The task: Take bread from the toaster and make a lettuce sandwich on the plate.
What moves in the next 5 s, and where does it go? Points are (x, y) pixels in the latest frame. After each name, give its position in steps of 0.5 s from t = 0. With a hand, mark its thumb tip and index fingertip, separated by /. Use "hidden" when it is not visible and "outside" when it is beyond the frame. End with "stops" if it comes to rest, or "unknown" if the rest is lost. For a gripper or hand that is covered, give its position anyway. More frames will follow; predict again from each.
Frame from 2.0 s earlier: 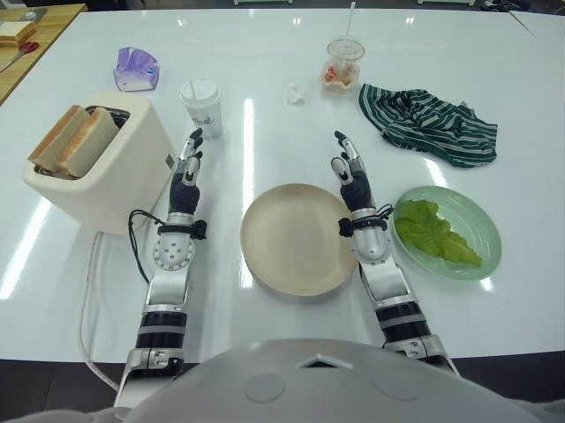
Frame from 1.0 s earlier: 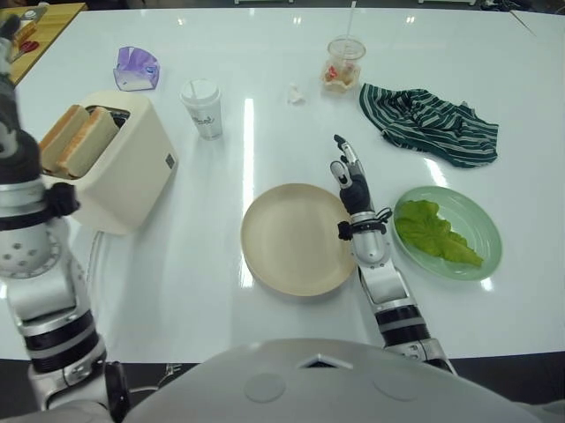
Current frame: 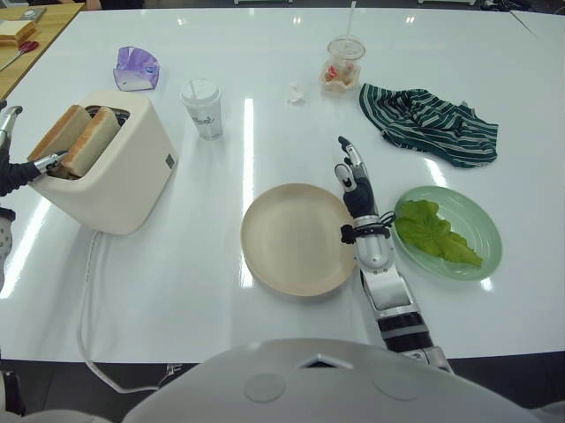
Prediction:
slice of bread: (72, 148) (72, 145) (77, 146) (60, 111) (85, 56) (187, 117) (295, 235) (305, 246) stops
left robot hand: (66, 153)/(20, 108) (73, 156)/(36, 112) (75, 142)/(52, 124) (48, 106)/(24, 87) (46, 44)/(19, 27) (153, 101)/(136, 84) (291, 220)/(288, 197) (307, 220)/(309, 183) (282, 184)/(283, 120) (211, 159)/(205, 87) (157, 140)/(144, 61)
right robot hand: (339, 167)/(343, 146) (338, 169)/(343, 147) (335, 171)/(340, 149) (333, 171)/(339, 149) (356, 160)/(365, 134) (397, 143)/(410, 110) (427, 130)/(443, 93) (422, 140)/(440, 98) (447, 172)/(473, 118) (455, 215)/(462, 178) (460, 250)/(452, 227)

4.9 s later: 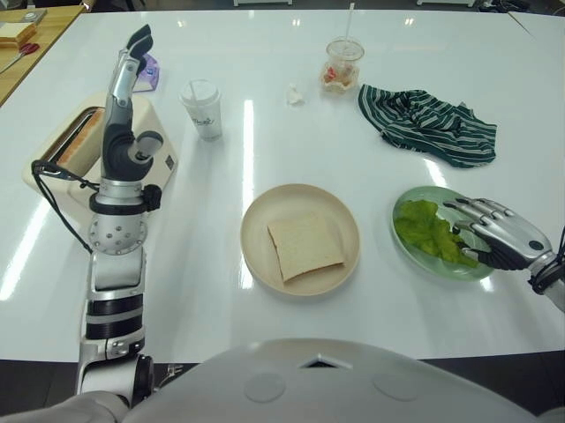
green lettuce leaf: (432, 233) (432, 233) (432, 233) (434, 230) (426, 210) (367, 199) (301, 228) (301, 242) (301, 251) stops
left robot hand: (154, 138)/(143, 60) (164, 144)/(148, 65) (162, 146)/(147, 68) (165, 147)/(150, 67) (167, 146)/(155, 56) (158, 144)/(141, 51) (140, 145)/(120, 61) (141, 145)/(122, 63) (127, 142)/(103, 67) (89, 134)/(52, 72) (94, 149)/(56, 107)
right robot hand: (462, 250)/(454, 226) (452, 249)/(447, 228) (450, 252)/(444, 231) (459, 245)/(450, 228) (453, 216)/(449, 199) (397, 198)/(388, 180) (325, 216)/(312, 202) (325, 235)/(308, 216) (327, 248)/(305, 217) (334, 252)/(301, 200) (334, 254)/(297, 192)

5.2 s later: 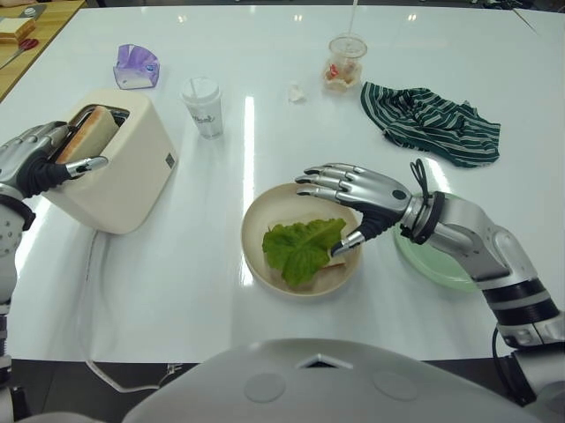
slice of bread: (97, 156) (95, 151) (77, 122) (70, 89) (145, 123) (262, 194) (295, 226) (296, 233) stops
left robot hand: (107, 161)/(72, 129) (89, 152)/(71, 129) (68, 117)/(48, 94) (51, 81)/(28, 59) (125, 112)/(107, 91) (248, 178)/(240, 161) (286, 208)/(281, 190) (292, 212)/(291, 190) (286, 196)/(289, 160) (252, 143)/(255, 70) (240, 208)/(252, 146)
right robot hand: (332, 254)/(296, 192) (333, 253)/(298, 193) (332, 251)/(298, 191) (332, 249)/(298, 189) (352, 226)/(327, 166) (383, 190)/(374, 129) (384, 187)/(377, 124) (379, 191)/(370, 129) (374, 196)/(364, 133) (365, 205)/(352, 144) (343, 234)/(319, 176)

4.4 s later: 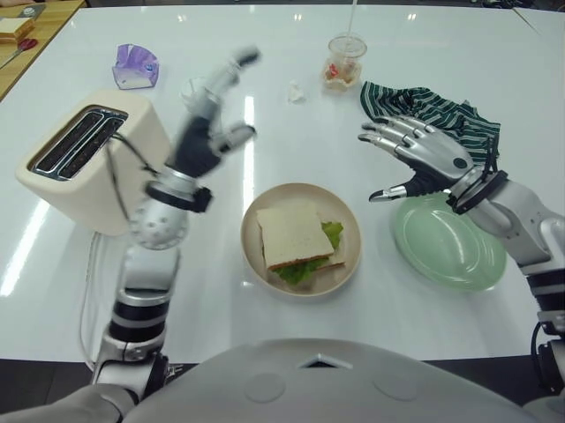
green lettuce leaf: (301, 250) (301, 250) (301, 250) (301, 250) (301, 250) (301, 250) (301, 248) (300, 245) (300, 243) (300, 243) (299, 239)
left robot hand: (254, 130)/(256, 55) (242, 195)/(252, 131) (230, 260)/(249, 207) (230, 287)/(252, 238) (237, 290)/(258, 241) (240, 296)/(260, 246) (244, 301)/(263, 252) (243, 301)/(262, 251) (230, 307)/(247, 270) (208, 318)/(221, 302) (213, 313)/(222, 307)
right robot hand: (369, 199)/(358, 137) (347, 229)/(325, 169) (325, 258)/(292, 201) (307, 273)/(268, 218) (294, 278)/(254, 225) (293, 281)/(251, 231) (295, 279)/(253, 230) (294, 274)/(253, 225) (316, 278)/(283, 240) (353, 289)/(333, 269) (361, 292)/(347, 281)

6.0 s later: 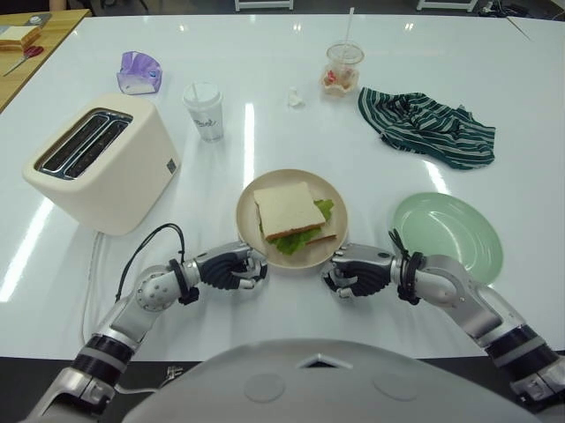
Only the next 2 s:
slice of bread: (298, 221) (293, 192) (288, 163) (286, 152) (286, 153)
slice of bread: (289, 211) (284, 182) (279, 153) (277, 142) (278, 144)
green lettuce leaf: (294, 224) (290, 194) (285, 165) (283, 154) (283, 155)
beige plate: (292, 219) (288, 190) (283, 161) (282, 149) (282, 150)
left robot hand: (256, 282)/(261, 277) (266, 236)/(269, 221) (276, 189)/(276, 164) (229, 186)/(241, 112) (211, 189)/(222, 153)
right robot hand: (337, 292)/(328, 281) (324, 247)/(318, 236) (311, 201)/(308, 190) (315, 177)/(324, 120) (340, 187)/(349, 155)

